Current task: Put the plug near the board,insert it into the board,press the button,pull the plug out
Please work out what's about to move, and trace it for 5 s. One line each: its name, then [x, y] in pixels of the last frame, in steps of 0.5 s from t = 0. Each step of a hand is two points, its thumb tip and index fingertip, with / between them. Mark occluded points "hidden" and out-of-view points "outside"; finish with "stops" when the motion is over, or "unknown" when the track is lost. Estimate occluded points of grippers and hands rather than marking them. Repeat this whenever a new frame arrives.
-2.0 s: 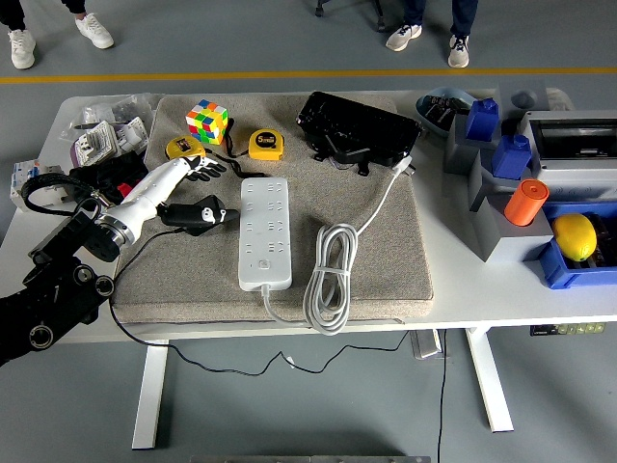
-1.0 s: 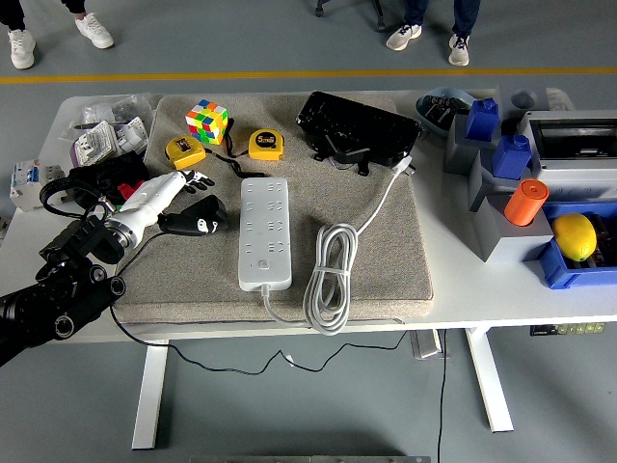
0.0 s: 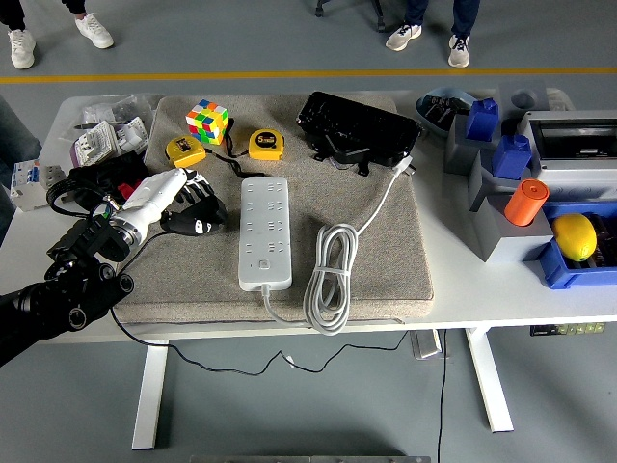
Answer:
black power adapter plug: [204, 215] [207, 213] [213, 206] [242, 205] [238, 209] [241, 217] [238, 215] [234, 217] [232, 219] stops
white and black robot hand: [222, 227]/[213, 194] [222, 226]/[216, 195] [228, 221]/[223, 188] [254, 223]/[258, 187] [249, 228]/[257, 193] [250, 235]/[260, 202] [248, 233]/[258, 200] [243, 235]/[255, 202] [241, 237]/[253, 205] stops
human hand on the left: outside outside [3, 68]/[10, 77] outside outside outside [141, 74]/[168, 93] [245, 162]/[264, 175] [245, 164]/[264, 176] [249, 165]/[270, 178] [251, 160]/[269, 179]
human hand with watch on the right: outside outside outside outside outside outside [8, 35]/[17, 41] outside outside [94, 60]/[106, 68] outside

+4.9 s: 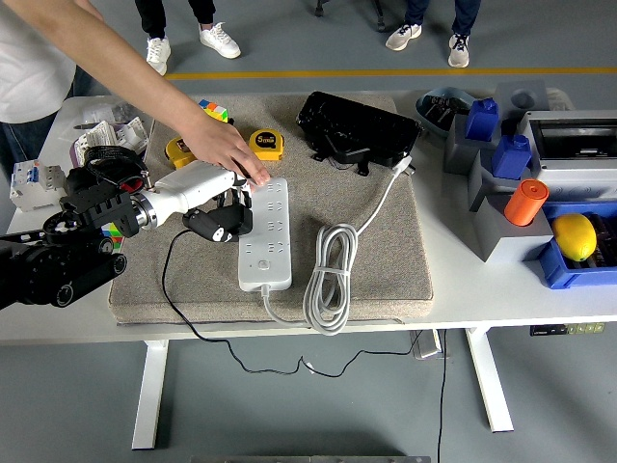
white and black robot hand: [238, 238]/[250, 206] [238, 238]/[250, 206] [233, 236]/[250, 205] [237, 234]/[253, 201] [240, 225]/[253, 186] [233, 205]/[228, 176] [230, 210]/[222, 190] [236, 223]/[231, 205] [244, 224]/[237, 205] [251, 225]/[245, 204] [259, 227]/[253, 203]
human hand on the left: [251, 160]/[270, 179] [252, 158]/[266, 178] [252, 158]/[266, 178] [252, 158]/[267, 178] [253, 157]/[267, 178] [253, 157]/[267, 178] [253, 157]/[267, 178] [253, 157]/[267, 178] [255, 157]/[271, 178] [275, 166]/[289, 190] [283, 169]/[296, 195]

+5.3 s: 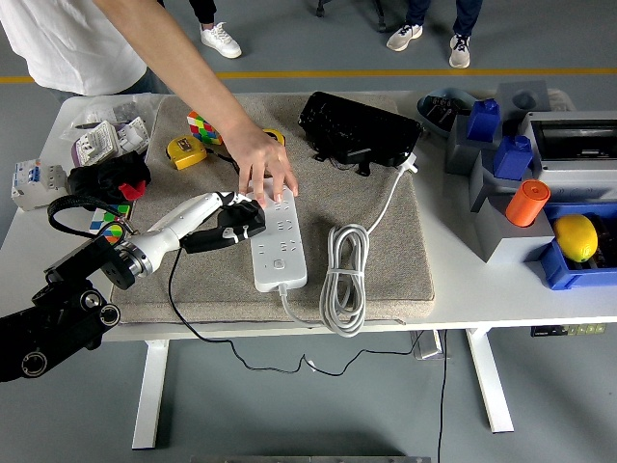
white and black robot hand: [264, 229]/[256, 203] [276, 229]/[271, 209] [282, 229]/[278, 210] [276, 212]/[272, 191] [262, 205]/[259, 173] [251, 257]/[254, 209] [239, 282]/[257, 237] [249, 292]/[272, 255] [258, 293]/[281, 258] [258, 297]/[281, 262] [258, 299]/[282, 262]
human hand on the left: [283, 169]/[297, 195] [284, 169]/[297, 195] [282, 168]/[295, 194] [280, 166]/[294, 192] [273, 159]/[284, 185] [276, 137]/[284, 168] [278, 131]/[284, 168] [278, 129]/[282, 170] [278, 127]/[281, 171] stops

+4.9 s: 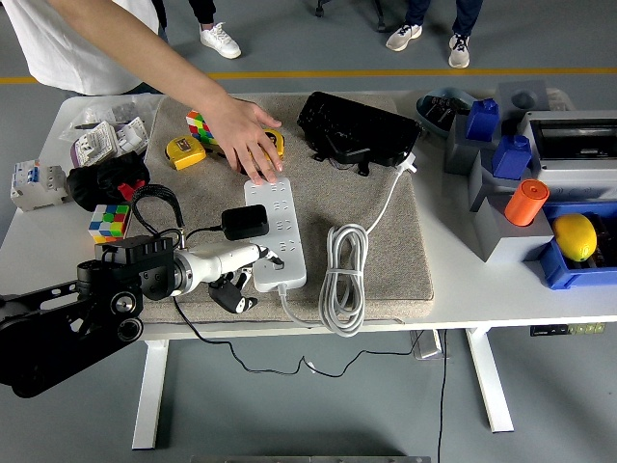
white and black robot hand: [257, 301]/[282, 264] [259, 291]/[282, 255] [276, 242]/[294, 201] [275, 196]/[268, 156] [250, 166]/[248, 143] [245, 164]/[245, 144] [244, 165]/[246, 145] [261, 202]/[262, 176] [280, 266]/[284, 230] [264, 294]/[284, 254] [263, 302]/[285, 261]
human hand on the left: [281, 124]/[281, 170] [285, 129]/[282, 171] [277, 135]/[279, 170] [242, 177]/[257, 198] [246, 200]/[258, 235] [244, 195]/[253, 229] [260, 159]/[256, 189] [286, 130]/[290, 167] [285, 131]/[288, 170] [282, 130]/[287, 169] [281, 128]/[287, 169]
human hand with watch on the right: outside [229, 7]/[237, 11] [297, 31]/[305, 43] [243, 157]/[278, 177] [244, 200]/[275, 236] [248, 192]/[281, 220] [280, 117]/[302, 125] [306, 40]/[312, 40] outside outside outside

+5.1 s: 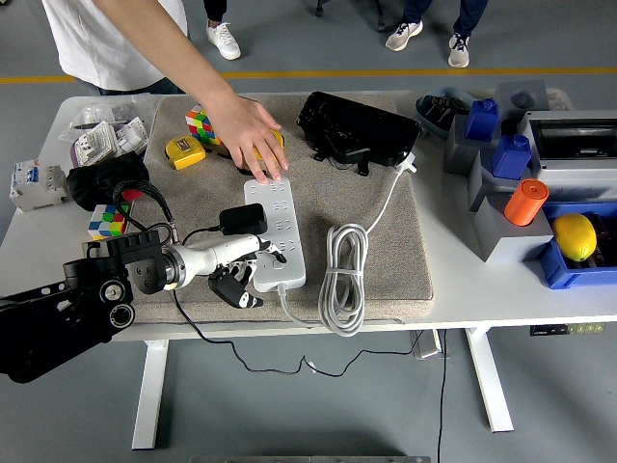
white and black robot hand: [263, 302]/[285, 261] [259, 304]/[282, 263] [257, 308]/[282, 265] [265, 287]/[287, 242] [278, 253]/[291, 206] [287, 232]/[284, 183] [285, 229]/[276, 173] [273, 238]/[270, 187] [265, 240]/[259, 193] [259, 239]/[255, 200] [257, 240]/[254, 204]
human hand on the left: [281, 127]/[286, 169] [279, 126]/[286, 169] [280, 125]/[286, 169] [280, 126]/[286, 169] [281, 127]/[286, 169] [280, 127]/[286, 169] [280, 130]/[287, 170] [281, 136]/[287, 173] [273, 147]/[280, 182] stops

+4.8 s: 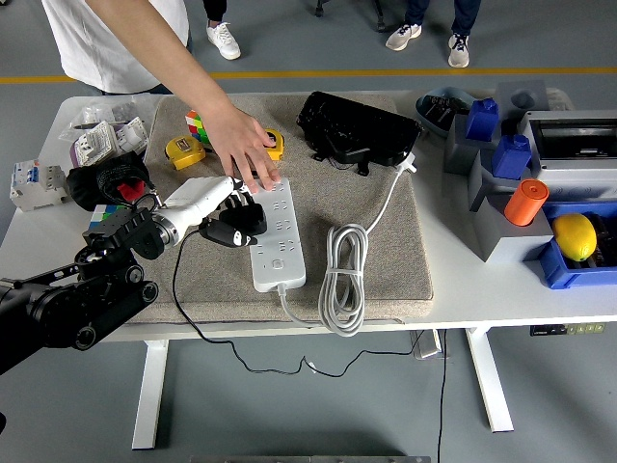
black power adapter plug: [243, 222] [243, 222] [245, 221] [246, 212] [247, 207] [212, 196] [205, 208] [201, 216] [197, 223] stops
white and black robot hand: [256, 241]/[253, 204] [258, 238]/[255, 204] [262, 236]/[259, 203] [265, 228]/[260, 195] [265, 224]/[260, 190] [232, 209]/[224, 176] [225, 223]/[215, 190] [222, 229]/[211, 197] [220, 233]/[209, 202] [229, 219]/[212, 180] [228, 190]/[208, 148]
human hand on the left: [275, 145]/[280, 181] [275, 145]/[280, 181] [275, 145]/[280, 181] [276, 145]/[280, 181] [275, 144]/[281, 181] [275, 140]/[281, 181] [273, 140]/[273, 178] [202, 43]/[212, 67] outside [14, 8]/[6, 26] outside

